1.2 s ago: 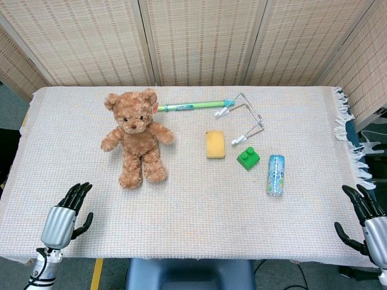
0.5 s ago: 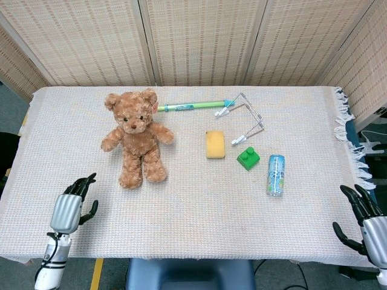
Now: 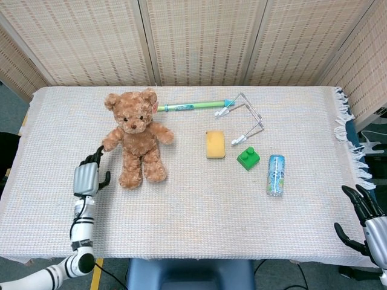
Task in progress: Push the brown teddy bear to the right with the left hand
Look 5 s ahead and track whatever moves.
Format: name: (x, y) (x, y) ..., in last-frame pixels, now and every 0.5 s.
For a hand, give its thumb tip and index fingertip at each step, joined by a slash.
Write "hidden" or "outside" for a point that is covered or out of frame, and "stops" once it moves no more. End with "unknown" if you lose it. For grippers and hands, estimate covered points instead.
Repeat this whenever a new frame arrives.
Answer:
brown teddy bear: (137, 137) (141, 137) (142, 137) (146, 138) (148, 138) (148, 139) (148, 139) (150, 140) stops
left robot hand: (108, 172)/(103, 146) (113, 156)/(102, 131) (116, 151)/(107, 129) (122, 150)/(116, 133) (125, 152)/(121, 136) (126, 154)/(122, 138) (128, 156)/(123, 139) (129, 156)/(125, 139) (128, 153)/(125, 135) (124, 152)/(121, 131) (110, 170)/(108, 146)
right robot hand: (336, 224)/(342, 187) (336, 224)/(342, 187) (334, 224)/(340, 187) (334, 224)/(339, 187) (334, 224)/(339, 187) (334, 224)/(338, 187) (333, 224)/(338, 187) (333, 224)/(338, 186) (333, 223)/(337, 186) (332, 223)/(336, 186) (330, 223)/(334, 187)

